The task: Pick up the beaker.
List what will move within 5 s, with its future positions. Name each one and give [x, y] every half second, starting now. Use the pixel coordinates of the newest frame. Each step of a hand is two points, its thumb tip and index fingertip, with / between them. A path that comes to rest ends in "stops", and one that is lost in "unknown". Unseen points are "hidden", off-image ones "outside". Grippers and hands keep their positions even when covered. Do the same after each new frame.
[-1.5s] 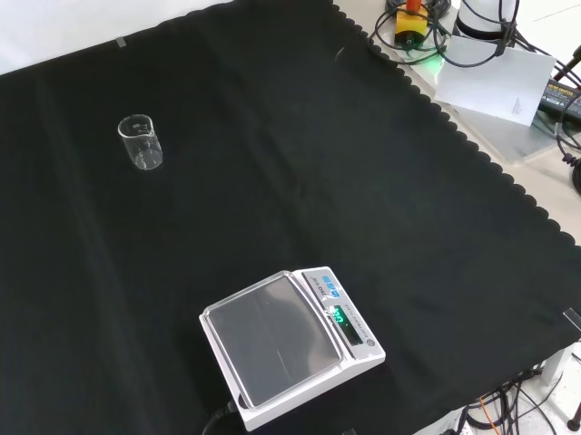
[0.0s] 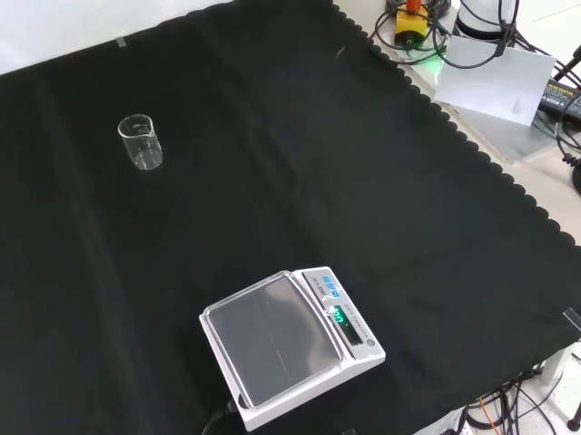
white five-fingered robot hand: outside outside [261, 33]/[178, 1] [217, 67]/[134, 38] [181, 96]/[99, 70] [157, 110]/[82, 88] [164, 121]/[89, 101] [163, 135]/[87, 119] [165, 143]/[91, 127] [169, 152]/[96, 138] [170, 157]/[105, 145]

